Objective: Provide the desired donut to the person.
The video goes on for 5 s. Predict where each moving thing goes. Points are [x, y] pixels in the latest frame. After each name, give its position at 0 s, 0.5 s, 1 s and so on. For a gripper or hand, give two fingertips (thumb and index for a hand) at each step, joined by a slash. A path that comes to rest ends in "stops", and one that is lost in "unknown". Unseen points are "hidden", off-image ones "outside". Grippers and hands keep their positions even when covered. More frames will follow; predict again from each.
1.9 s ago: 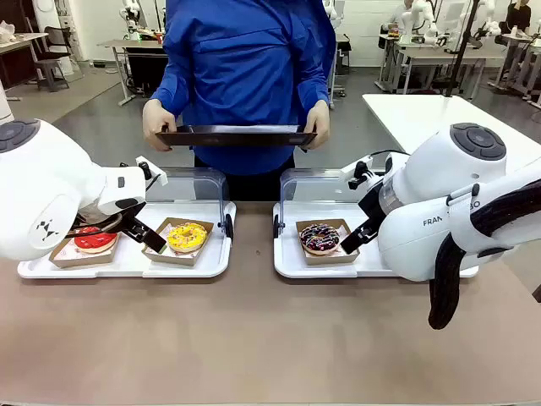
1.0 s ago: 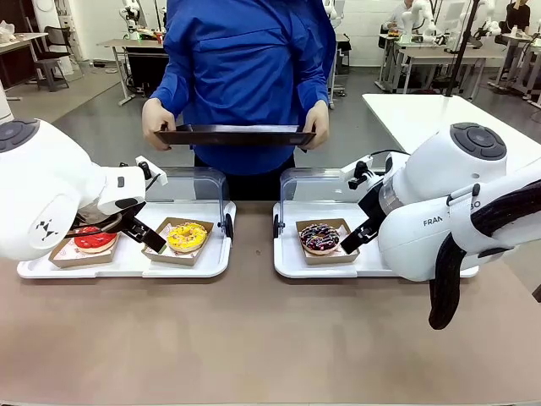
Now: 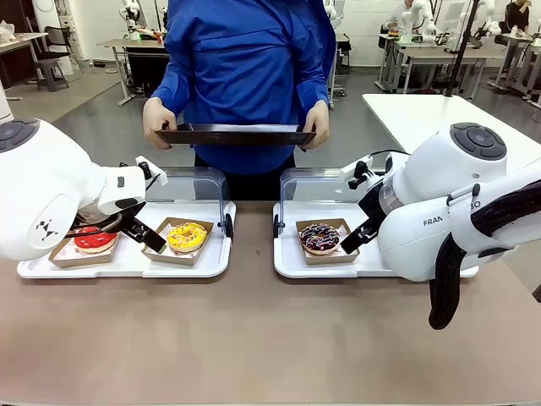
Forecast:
black serving tray: [236, 134] [234, 135] [233, 136] [233, 137] [232, 138] [230, 140] [247, 138] [264, 143] [266, 142] [266, 140] [258, 140]
hand on the left: [173, 129]/[168, 148] [172, 131]/[167, 149] [170, 132]/[166, 150] [170, 132]/[165, 152] [168, 134]/[163, 152] [167, 135]/[161, 152] [183, 133]/[178, 152] [181, 141]/[172, 168] [181, 148]/[173, 168] stops
hand on the right: [306, 131]/[307, 148] [305, 133]/[306, 150] [304, 134]/[305, 151] [304, 134]/[305, 151] [303, 137]/[304, 152] [299, 140]/[303, 153] [313, 128]/[317, 149] [325, 134]/[337, 145] [325, 132]/[339, 145] [323, 130]/[339, 144] [314, 129]/[332, 142]
robot's left gripper: [162, 250]/[135, 232] [147, 242]/[123, 223] [47, 210]/[36, 191] outside outside outside outside stops
robot's right gripper: [373, 230]/[345, 249] [385, 216]/[362, 236] [481, 193]/[477, 220] [486, 181]/[485, 208] [480, 170]/[481, 198] [481, 162]/[483, 192] [480, 155]/[481, 187] [481, 157]/[483, 189] stops

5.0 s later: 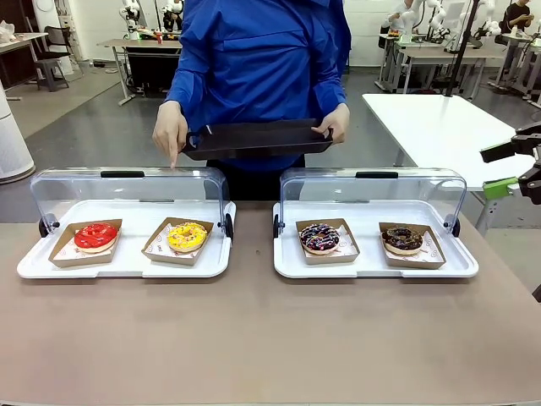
black serving tray: [258, 140] [258, 139] [259, 139] [259, 140] [257, 140] [258, 139] [265, 138] stops
hand on the right: [314, 129]/[332, 142] [315, 128]/[333, 142] [316, 128]/[333, 141] [315, 129]/[333, 142] [314, 130]/[332, 142] [314, 129]/[332, 142] [318, 129]/[338, 139] [319, 126]/[340, 136] stops
robot's left gripper: outside outside [82, 240]/[96, 202] [128, 260]/[142, 225] [148, 248]/[159, 218] [149, 246]/[161, 217] [148, 258]/[161, 229] [150, 259]/[156, 246] [154, 253]/[155, 250] [157, 253]/[158, 252] [139, 257]/[139, 256]

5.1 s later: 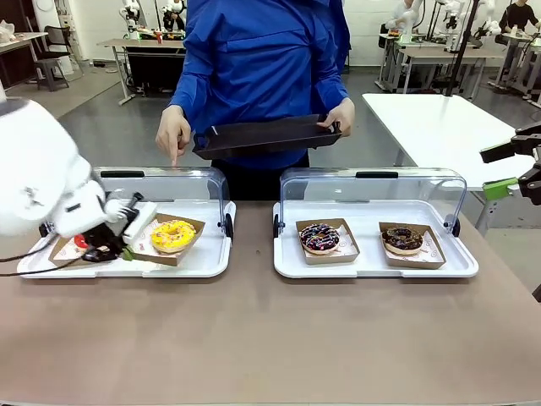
yellow donut in paper box: [166, 239] [118, 196] [107, 188] [107, 189] [107, 189] [107, 189] [107, 189] [107, 189] [180, 133] [210, 130] [210, 142]
black serving tray: [267, 137] [261, 138] [255, 140] [254, 142] [255, 139] [249, 153] [247, 158] stops
hand on the left: [185, 144]/[174, 167] [194, 137]/[184, 151] [193, 135]/[181, 147] [191, 133]/[179, 148] [185, 128]/[179, 143] [175, 134]/[172, 149] [171, 138]/[169, 153] [167, 140]/[170, 156] stops
hand on the right: [320, 124]/[341, 135] [315, 127]/[334, 140] [309, 130]/[329, 142] [308, 126]/[328, 143] [318, 120]/[331, 139] [317, 136]/[328, 155] [316, 142]/[328, 161] stops
robot's left gripper: [131, 256]/[132, 255] [72, 219]/[73, 218] [56, 218]/[57, 217] [56, 217]/[57, 216] [56, 217]/[57, 216] [56, 217]/[57, 216] [56, 217]/[57, 216] [58, 215]/[58, 214] [143, 153]/[144, 152] [186, 145]/[186, 145] [187, 159]/[187, 158]

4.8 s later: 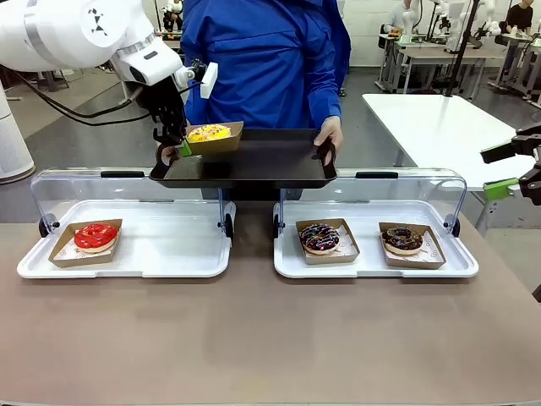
yellow donut in paper box: [212, 139] [208, 147] [205, 153] [205, 154] [205, 153] [212, 141] [220, 128] [220, 126] [219, 129] [221, 132] [222, 133]
black serving tray: [244, 159] [244, 159] [244, 159] [244, 159] [245, 157] [251, 145] [258, 132] [257, 130] [253, 133] [254, 136] [255, 137]
hand on the left: [167, 140]/[169, 157] [167, 140]/[169, 158] [167, 140]/[169, 158] [167, 140]/[169, 158] [168, 139]/[170, 156] [180, 132]/[179, 148] [192, 125]/[188, 139] [190, 124]/[184, 135] [190, 128]/[177, 134] [191, 133]/[179, 137] [192, 135]/[180, 138]
hand on the right: [316, 144]/[327, 161] [316, 144]/[327, 161] [316, 144]/[327, 161] [316, 144]/[327, 161] [316, 143]/[327, 160] [318, 132]/[330, 151] [323, 118]/[333, 143] [323, 113]/[332, 140] [315, 125]/[330, 142] [321, 138]/[331, 144] [322, 140]/[332, 144]
robot's left gripper: [188, 154]/[188, 154] [182, 166]/[185, 158] [178, 167]/[184, 153] [174, 171]/[183, 152] [171, 174]/[184, 154] [172, 173]/[184, 153] [172, 173]/[184, 152] [167, 171]/[179, 150] [68, 193]/[83, 163] [13, 208]/[21, 177] [10, 194]/[10, 166]

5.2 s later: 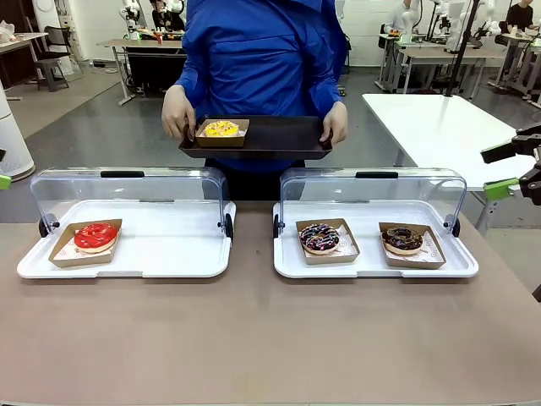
hand on the left: [192, 135]/[181, 138] [165, 139]/[146, 144] [138, 143]/[112, 150] [117, 146]/[85, 156] [120, 148]/[87, 160] [123, 150]/[90, 165] [125, 151]/[90, 167] [124, 153]/[90, 167] [128, 156]/[90, 167] stops
robot's left gripper: [9, 185]/[5, 158] [6, 173]/outside [8, 169]/outside [7, 170]/outside [7, 170]/outside [7, 170]/outside [8, 170]/outside [20, 211]/[25, 180] [32, 255]/[51, 227] [45, 263]/[61, 236] [53, 265]/[67, 239]

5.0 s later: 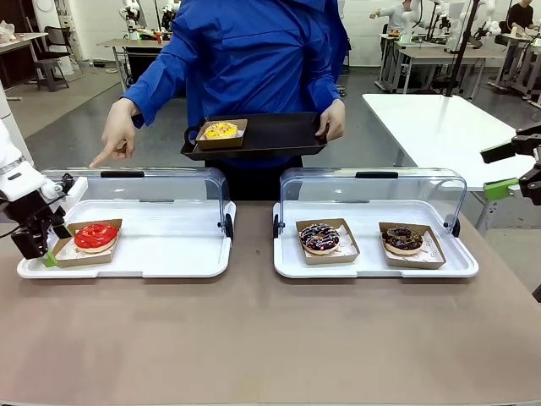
red donut in paper box: [87, 243] [87, 243] [87, 243] [88, 242] [89, 242] [81, 239] [39, 207] [14, 165] [8, 131] stops
hand on the left: [128, 156]/[90, 167] [128, 156]/[90, 167] [128, 156]/[90, 167] [128, 156]/[90, 167] [128, 156]/[90, 167] [127, 156]/[90, 167] [165, 139]/[152, 154] [187, 130]/[182, 147] [190, 129]/[181, 145] [189, 128]/[179, 142] [186, 125]/[178, 139]
hand on the right: [318, 134]/[327, 140] [317, 135]/[327, 141] [318, 137]/[327, 142] [317, 136]/[327, 142] [316, 136]/[327, 142] [316, 135]/[326, 141] [317, 136]/[327, 142] [316, 137]/[327, 143] [314, 138]/[325, 144] [311, 132]/[325, 141] [309, 126]/[325, 139]
robot's left gripper: [53, 265]/[67, 239] [55, 266]/[66, 241] [63, 263]/[66, 258] [59, 269]/[64, 260] [62, 262]/[62, 262] [52, 255]/[52, 255] outside outside outside stops

